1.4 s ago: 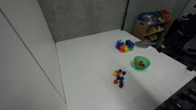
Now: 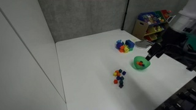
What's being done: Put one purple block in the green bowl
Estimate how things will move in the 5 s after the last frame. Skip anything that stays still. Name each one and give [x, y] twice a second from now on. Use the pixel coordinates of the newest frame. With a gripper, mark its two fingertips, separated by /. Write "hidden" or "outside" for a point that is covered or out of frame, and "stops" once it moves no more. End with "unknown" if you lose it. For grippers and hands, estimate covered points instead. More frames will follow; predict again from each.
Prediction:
dark purple block: [121, 86] [121, 86] [121, 86] [121, 86] [121, 86] [121, 86] [120, 84] [119, 83] [121, 74] [132, 65] [140, 61]
gripper: [157, 58]/[148, 60] [149, 63]/[140, 67] [140, 68]/[131, 72] [133, 75]/[124, 79] [129, 81]/[121, 85] [127, 83]/[119, 87] [124, 85]/[119, 88] [121, 83]/[118, 84] [122, 73]/[120, 74] [133, 65]/[131, 66] [143, 60]/[140, 60]

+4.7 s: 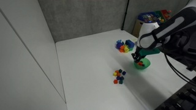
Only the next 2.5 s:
dark purple block: [138, 61] [142, 60] [137, 63] stops
gripper: [138, 62]/[136, 62] [145, 59]/[142, 60] [148, 58]/[139, 58] [151, 52]/[141, 54] [160, 46]/[150, 49] [170, 38]/[159, 42]

